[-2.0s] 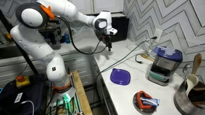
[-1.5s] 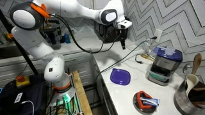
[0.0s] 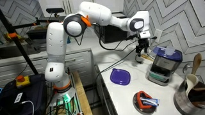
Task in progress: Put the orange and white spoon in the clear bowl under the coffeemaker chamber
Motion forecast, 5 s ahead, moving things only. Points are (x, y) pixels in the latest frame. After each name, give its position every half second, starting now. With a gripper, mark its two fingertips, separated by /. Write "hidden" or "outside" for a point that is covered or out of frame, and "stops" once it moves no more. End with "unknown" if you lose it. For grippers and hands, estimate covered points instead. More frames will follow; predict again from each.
orange and white spoon: hidden hidden hidden hidden hidden hidden hidden hidden hidden (152, 60) (147, 60)
gripper: (140, 57)/(146, 53) (141, 60)/(149, 59) (142, 60)/(150, 58) (147, 63)/(152, 59) (149, 62)/(154, 58) (151, 65)/(156, 62) (151, 67)/(155, 63) (152, 66)/(155, 63) (154, 65)/(155, 65) (151, 61)/(152, 60) (146, 55)/(147, 55)

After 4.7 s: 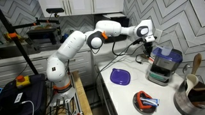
orange and white spoon: (152, 60) (144, 61) (141, 58) (142, 56) (144, 55) (143, 58) (143, 57) (146, 58) (150, 61) (153, 64) (156, 67)
gripper: (149, 58)/(150, 57) (143, 55)/(144, 55) (139, 49)/(140, 48) (141, 41)/(142, 41) (142, 48)/(142, 48) (139, 52)/(140, 51) (138, 51)/(139, 50) (141, 51)/(141, 50) (143, 55)/(144, 54) (147, 58)/(147, 57) (150, 60)/(150, 59)

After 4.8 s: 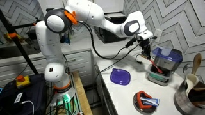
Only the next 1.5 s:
orange and white spoon: (156, 66) (156, 68) (156, 72) (157, 72)
gripper: (149, 60)/(150, 59) (149, 61)/(150, 61) (150, 62)/(151, 60) (146, 58)/(148, 53)

